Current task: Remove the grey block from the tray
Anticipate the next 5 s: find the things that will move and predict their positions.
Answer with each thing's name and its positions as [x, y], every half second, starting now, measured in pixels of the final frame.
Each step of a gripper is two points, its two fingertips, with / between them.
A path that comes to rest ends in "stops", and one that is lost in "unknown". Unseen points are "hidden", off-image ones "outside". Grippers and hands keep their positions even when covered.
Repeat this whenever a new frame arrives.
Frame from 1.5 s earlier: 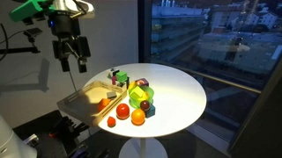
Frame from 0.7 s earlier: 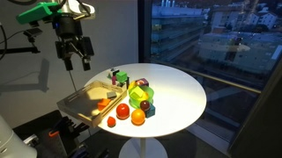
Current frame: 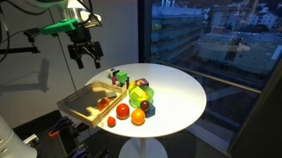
gripper: [98, 69]/[82, 69] [103, 72]/[89, 71] [106, 75]/[93, 72] [107, 75]/[93, 73] [113, 78]/[99, 76] [116, 83]/[102, 82] [118, 86]/[104, 87] [120, 89]/[106, 91] [118, 93]/[104, 94] [117, 95]/[104, 96] [117, 94]/[109, 94]

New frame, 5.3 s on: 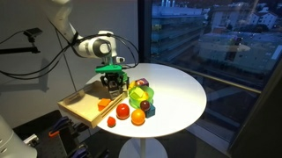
grey block: [114, 94] [113, 89] [116, 90] [118, 92] [117, 96] [116, 100] [117, 101] [119, 101] stops
gripper: [118, 91]/[110, 91] [117, 86]/[109, 86] [121, 85]/[113, 84] [124, 89]/[116, 87] [124, 94]/[116, 91] [123, 98]/[115, 95] [124, 99]/[116, 96] [126, 99]/[118, 96] [127, 100]/[119, 97] [127, 100]/[120, 97] [130, 100]/[117, 95]

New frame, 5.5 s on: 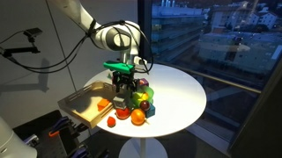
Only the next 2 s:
gripper: [131, 98]/[118, 93] [128, 93]/[115, 87] [122, 88]/[109, 82] [120, 82]/[107, 76] [120, 78]/[107, 73]

